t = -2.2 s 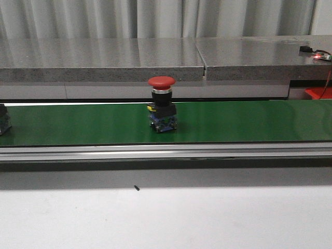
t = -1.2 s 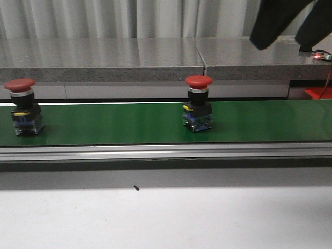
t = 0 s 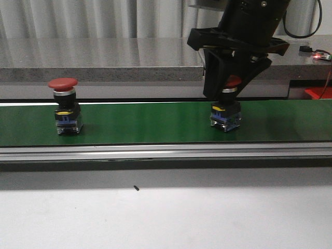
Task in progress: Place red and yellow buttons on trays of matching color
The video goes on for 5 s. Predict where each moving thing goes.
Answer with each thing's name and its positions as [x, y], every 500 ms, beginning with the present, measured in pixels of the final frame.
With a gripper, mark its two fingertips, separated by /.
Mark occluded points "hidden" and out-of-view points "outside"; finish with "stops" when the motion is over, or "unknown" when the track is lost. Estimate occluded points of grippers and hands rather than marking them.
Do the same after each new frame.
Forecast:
red push button: [227, 103] [299, 57] hidden hidden hidden hidden hidden hidden hidden hidden hidden
red push button: [66, 106] [83, 106] [101, 106] [120, 105] [139, 105] [155, 105] [173, 104] [190, 104] [208, 104] [226, 103] [243, 103]
robot's right gripper: [212, 92]/[229, 91] [280, 32]/[298, 32] outside outside outside outside outside outside outside [252, 17]/[284, 28] [234, 58]/[265, 68]

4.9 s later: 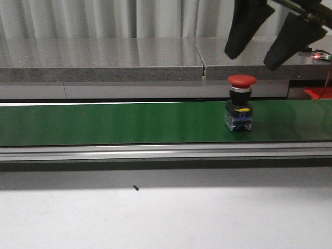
red push button: [240, 103] [254, 103] [278, 73] hidden hidden hidden hidden hidden hidden hidden hidden
robot's right gripper: [237, 51]/[268, 62] [232, 90]/[260, 97] [248, 84]/[267, 87] [329, 22]/outside outside outside outside outside outside outside outside

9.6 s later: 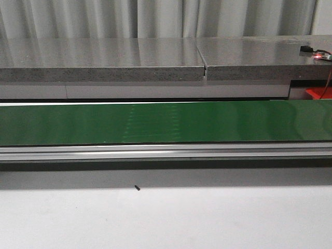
yellow push button: hidden hidden hidden hidden hidden hidden hidden [2, 123] [8, 112] [18, 110] [35, 109]

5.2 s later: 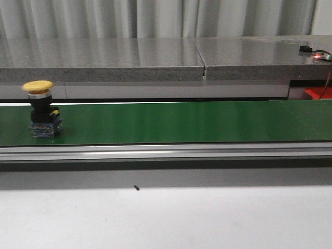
yellow push button: [43, 109] [60, 109] [80, 109] [97, 108] [112, 108] [129, 107] [145, 107] [159, 104] [201, 71] [297, 48] hidden
yellow push button: hidden hidden hidden hidden hidden [4, 106] [12, 103] [24, 102] [41, 102] [58, 102] [76, 101]
robot's right gripper: outside outside outside outside outside [249, 28]/[274, 31] [168, 78]/[195, 75] [156, 89]/[173, 85] [181, 61]/[197, 58] [298, 27]/[316, 27] outside

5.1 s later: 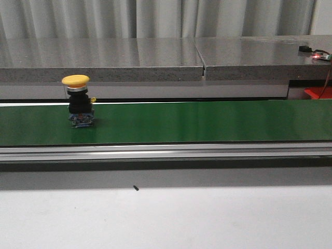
yellow push button: [79, 101] [96, 101] [115, 101] [135, 100] [157, 100] [180, 100] [202, 99] [224, 99] [247, 93] [270, 87] hidden
robot's right gripper: outside outside outside outside outside outside [327, 67]/outside [264, 64]/[291, 59] [238, 88]/[262, 84] [244, 75]/[261, 73] outside

